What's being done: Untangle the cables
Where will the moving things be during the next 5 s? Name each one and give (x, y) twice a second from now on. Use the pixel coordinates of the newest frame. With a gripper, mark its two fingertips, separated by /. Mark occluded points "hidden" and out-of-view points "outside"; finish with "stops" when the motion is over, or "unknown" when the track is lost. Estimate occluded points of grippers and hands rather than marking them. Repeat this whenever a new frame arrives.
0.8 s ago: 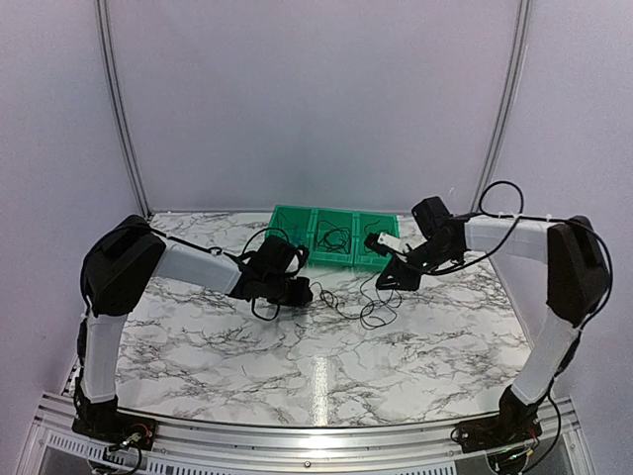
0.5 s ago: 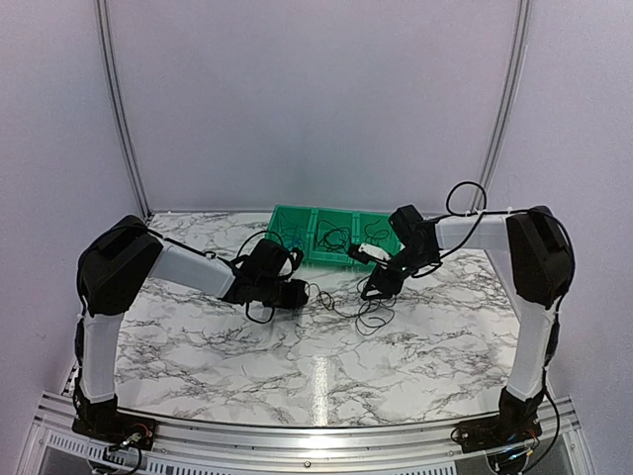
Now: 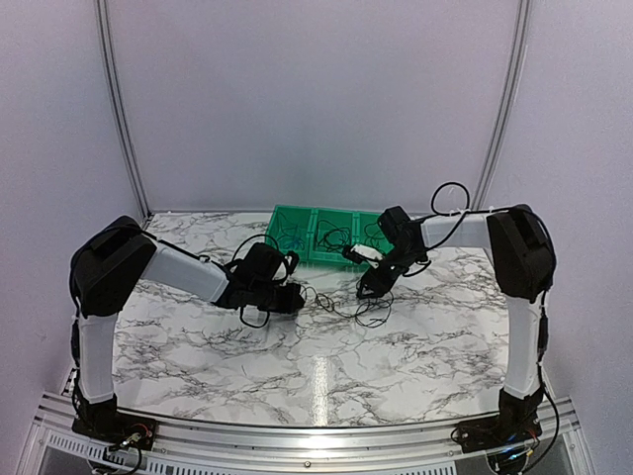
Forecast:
long black cable: (365, 306) (366, 312) (372, 247) (387, 210) (393, 187) (386, 190) (376, 203) (374, 218) (377, 232) (377, 239) (377, 242)
short black cable: (319, 300) (316, 304) (303, 286) (291, 294) (271, 316) (265, 322) (267, 322) (270, 321) (274, 321) (275, 321) (279, 321)
robot's left gripper: (302, 303)/(302, 303) (296, 307)/(297, 307) (274, 314)/(275, 314) (256, 321)/(256, 321) (237, 330)/(237, 330) (236, 330)/(236, 330) (242, 327)/(242, 327) (246, 326)/(246, 326) (249, 324)/(250, 324) stops
robot's right gripper: (359, 297)/(366, 288) (359, 297)/(359, 297) (386, 187)/(386, 187) (394, 170)/(395, 170) (407, 154)/(407, 154) (396, 162)/(396, 162) (378, 185)/(378, 185) (391, 202)/(391, 202) (381, 223)/(381, 223) (379, 235)/(387, 230) (377, 233)/(387, 224)

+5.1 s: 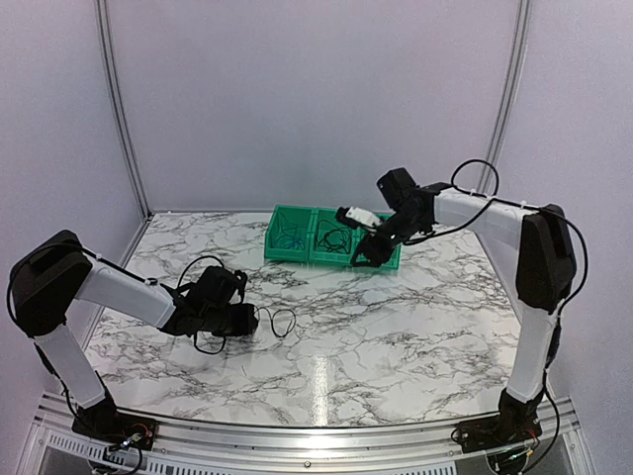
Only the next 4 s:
short black cable: (280, 322) (283, 323) (303, 285) (336, 240) (371, 211) (383, 216) (377, 236) stops
robot's left gripper: (256, 324)/(256, 324) (260, 326)/(260, 326) (259, 327)/(260, 327) (257, 327)/(265, 327) (257, 327)/(265, 326) (257, 327)/(265, 327) (257, 327)/(265, 327) (243, 329)/(253, 330) (228, 265)/(249, 269)
robot's right gripper: (352, 265)/(359, 253) (292, 315)/(296, 302) (296, 303)/(296, 302) (349, 215)/(350, 215) (385, 184)/(385, 184) (393, 209)/(394, 209) (386, 228)/(386, 228) (388, 220)/(399, 214) (428, 208)/(448, 196)

